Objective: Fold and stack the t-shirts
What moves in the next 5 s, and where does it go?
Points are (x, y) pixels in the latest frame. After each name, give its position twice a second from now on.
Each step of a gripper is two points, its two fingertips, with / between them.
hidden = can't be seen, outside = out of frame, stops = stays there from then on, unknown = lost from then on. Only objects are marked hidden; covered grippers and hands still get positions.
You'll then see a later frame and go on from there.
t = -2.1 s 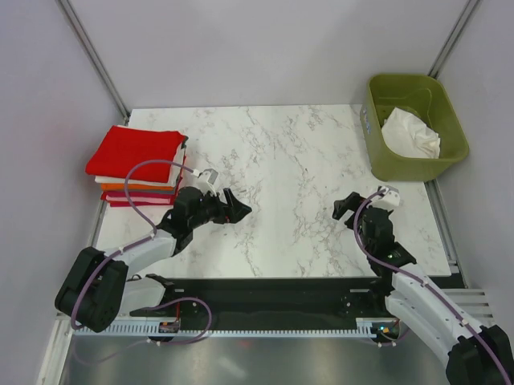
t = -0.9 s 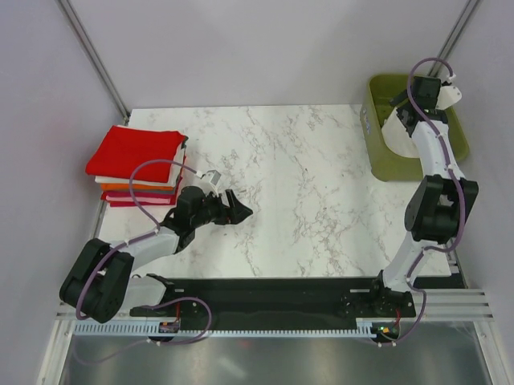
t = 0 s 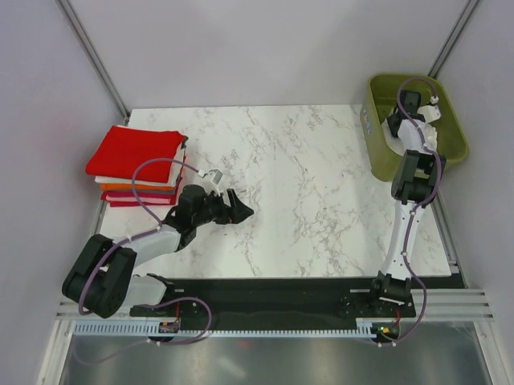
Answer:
white t-shirt with robot arm print: (409, 135) (400, 118) (369, 70) (304, 184) (304, 184) (304, 184) (304, 184) (304, 184) (302, 185) (286, 179) (269, 177)
robot's left gripper: (236, 210)/(253, 211) (236, 209)/(252, 209) (236, 208)/(252, 208) (235, 206)/(251, 207) (229, 202)/(248, 202) (230, 205)/(248, 206) (235, 208)/(251, 209) (237, 210)/(252, 210) (237, 209)/(252, 210) (232, 203)/(243, 204) (211, 199)/(225, 198)
robot's right gripper: (393, 125)/(395, 130) (402, 98)/(402, 98) (384, 23)/(384, 23) (352, 84)/(371, 97) (356, 143)/(376, 158) (319, 188)/(339, 197) (308, 202)/(325, 203) (317, 195)/(337, 199) (327, 195)/(327, 195) (261, 133)/(261, 133) (328, 159)/(328, 159)

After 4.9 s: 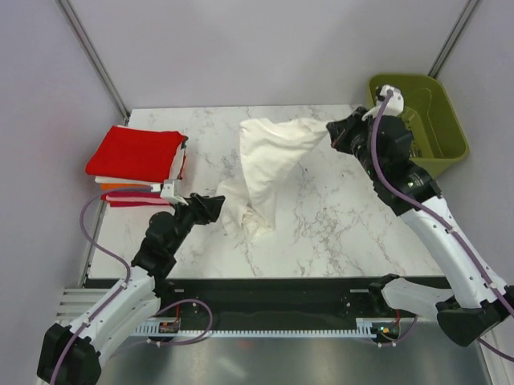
white t-shirt with robot arm print: (266, 168) (279, 203) (279, 203) (279, 203) (276, 203) (289, 209) (285, 210) (277, 173) (277, 177) (285, 214) (285, 214)
robot's left gripper: (209, 196)/(223, 196) (223, 204)/(237, 203) (222, 208)/(238, 206) (223, 209)/(243, 208) (229, 209)/(249, 210) (236, 210)/(254, 213) (232, 207)/(232, 207) (204, 138)/(204, 138) (194, 172)/(194, 172) (196, 187)/(211, 183) (198, 227)/(212, 221)
robot's right gripper: (328, 125)/(328, 125) (335, 185)/(351, 190) (288, 191)/(306, 191) (292, 188)/(293, 187) (323, 187)/(323, 187) (349, 210)/(349, 210) (351, 212)/(351, 212) (362, 170)/(362, 170) (376, 200)/(384, 209) (337, 199)/(348, 202) (311, 195)/(329, 197)

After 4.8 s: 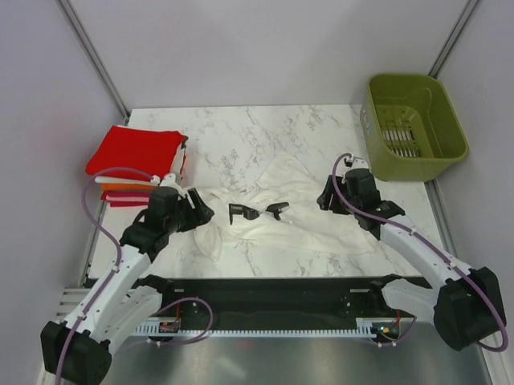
white t-shirt with robot arm print: (285, 214) (285, 214) (286, 214) (290, 210) (295, 212) (297, 213) (295, 193) (294, 175) stops
robot's left gripper: (196, 217)/(212, 212) (194, 237)/(208, 230) (198, 235)/(205, 231) (204, 233)/(205, 232) (201, 234)/(210, 229) (206, 232)/(213, 228) (198, 194)/(198, 194) (195, 188)/(195, 188) (192, 188)/(192, 188) (192, 196)/(192, 196) (191, 194)/(191, 194)
robot's right gripper: (318, 200)/(333, 202) (306, 178)/(327, 181) (302, 179)/(317, 180) (332, 177)/(332, 177) (368, 170)/(368, 170) (366, 170)/(366, 170) (357, 150)/(357, 150) (342, 124)/(354, 132) (335, 148)/(347, 154) (326, 147)/(338, 151) (324, 149)/(334, 153)

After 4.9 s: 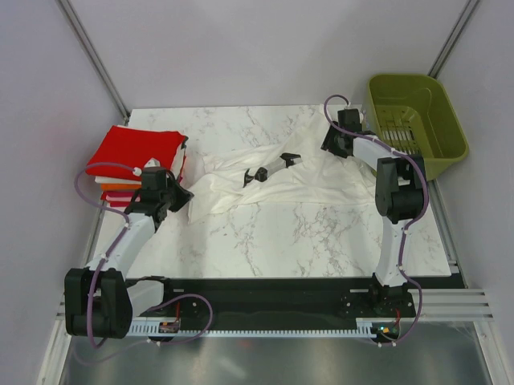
white t-shirt with robot arm print: (294, 171) (294, 171) (289, 170) (289, 172) (292, 175) (292, 175) (292, 175) (291, 175) (289, 178) (288, 181) (288, 184)
robot's left gripper: (191, 194)/(191, 194) (191, 195)/(191, 195) (193, 202)/(193, 202) (191, 201)/(191, 201) (183, 209)/(193, 198) (180, 221)/(192, 208) (186, 229)/(198, 216) (187, 231)/(198, 219) (198, 224)/(199, 223) (196, 218)/(196, 218) (190, 217)/(199, 207)
robot's right gripper: (323, 148)/(334, 153) (328, 154)/(328, 154) (334, 162)/(334, 162) (328, 221)/(337, 226) (325, 231)/(338, 236) (316, 243)/(331, 246) (318, 246)/(330, 249) (330, 238)/(330, 238) (364, 209)/(364, 209) (381, 212)/(381, 212) (387, 211)/(387, 211)

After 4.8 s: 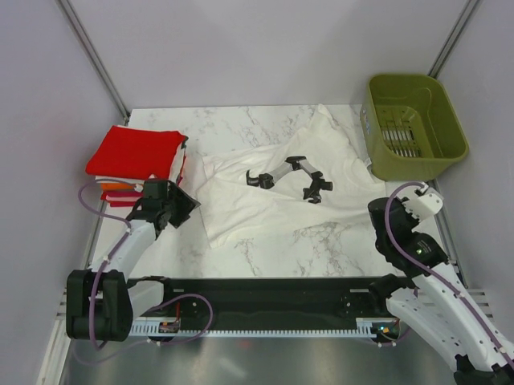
white t-shirt with robot arm print: (288, 184) (288, 184) (288, 184) (288, 184) (288, 184) (286, 174) (314, 185) (357, 237) (281, 222) (292, 88) (280, 117)
robot's left gripper: (189, 215)/(198, 204) (203, 237)/(211, 230) (205, 247)/(212, 240) (208, 245)/(214, 238) (214, 241)/(214, 241) (216, 194)/(216, 194) (181, 146)/(181, 146) (154, 141)/(154, 141) (201, 147)/(201, 147) (177, 30)/(177, 30) (198, 117)/(198, 117)
robot's right gripper: (388, 211)/(388, 211) (383, 211)/(383, 211) (379, 213)/(379, 213) (377, 213)/(377, 213) (376, 214)/(376, 214) (344, 176)/(344, 176) (432, 134)/(432, 134) outside (351, 112)/(351, 112) (407, 2)/(407, 2) (357, 98)/(357, 98)

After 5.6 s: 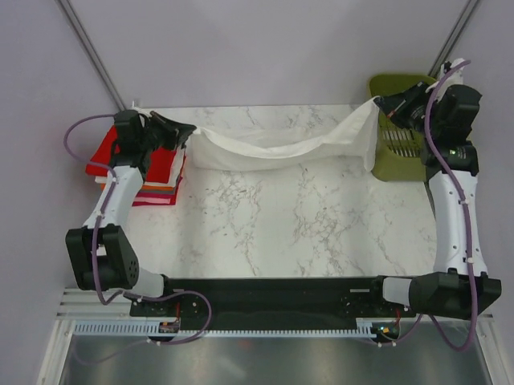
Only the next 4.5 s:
white t-shirt with robot arm print: (285, 145) (329, 117) (310, 161) (291, 67) (287, 89) (285, 123) (282, 148) (281, 166) (283, 182) (283, 184)
robot's left gripper: (194, 127)/(194, 127) (149, 77)/(149, 77) (172, 77)/(172, 77) (168, 23)/(168, 23) (190, 94)/(190, 94) (200, 125)/(200, 125) (202, 147)/(202, 147) (200, 175)/(200, 175) (196, 205)/(196, 205) (195, 204)/(195, 204)
robot's right gripper: (378, 99)/(378, 99) (501, 27)/(501, 27) (412, 3)/(412, 3) outside (378, 61)/(378, 61) (366, 101)/(366, 101) (368, 131)/(368, 131) (372, 164)/(372, 164) (382, 181)/(382, 181) (365, 189)/(365, 189)

